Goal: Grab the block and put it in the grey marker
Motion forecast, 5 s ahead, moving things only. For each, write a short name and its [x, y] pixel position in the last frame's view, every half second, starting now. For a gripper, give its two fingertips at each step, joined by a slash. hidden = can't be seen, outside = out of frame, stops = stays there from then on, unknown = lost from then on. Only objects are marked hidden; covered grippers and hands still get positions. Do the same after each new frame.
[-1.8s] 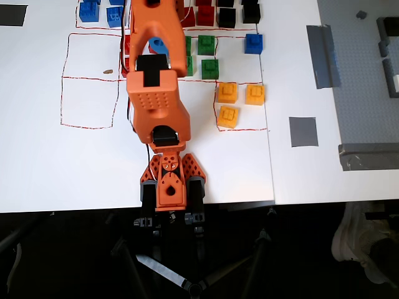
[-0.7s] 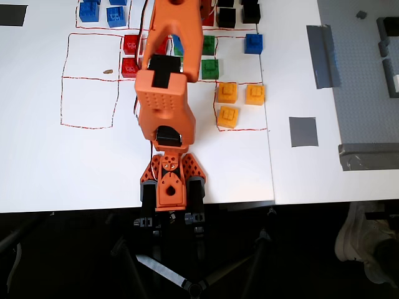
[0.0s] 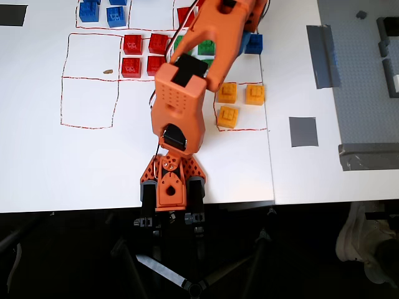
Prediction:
orange robot gripper: [218, 34]/[243, 44] [226, 34]/[250, 45] [234, 34]/[258, 46] [238, 35]/[262, 48] [241, 40]/[264, 53] [244, 41]/[266, 55] [242, 40]/[264, 52] [241, 39]/[262, 50] [242, 39]/[261, 48] [244, 39]/[261, 48] [243, 31]/[260, 40]

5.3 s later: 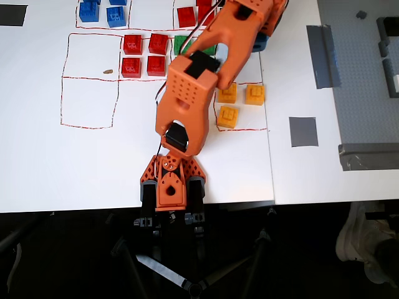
blue block: hidden hidden [304, 87] [310, 126] [302, 136] hidden [301, 133] [303, 134] stops
orange robot gripper: [241, 30]/[259, 39] [270, 45]/[284, 59] [300, 78]/[309, 96] [308, 117]/[312, 136] [301, 127]/[304, 145] [299, 124]/[302, 144] [285, 109]/[291, 129] [251, 78]/[265, 93] [217, 47]/[239, 56] [178, 40]/[202, 44] [152, 40]/[176, 40]

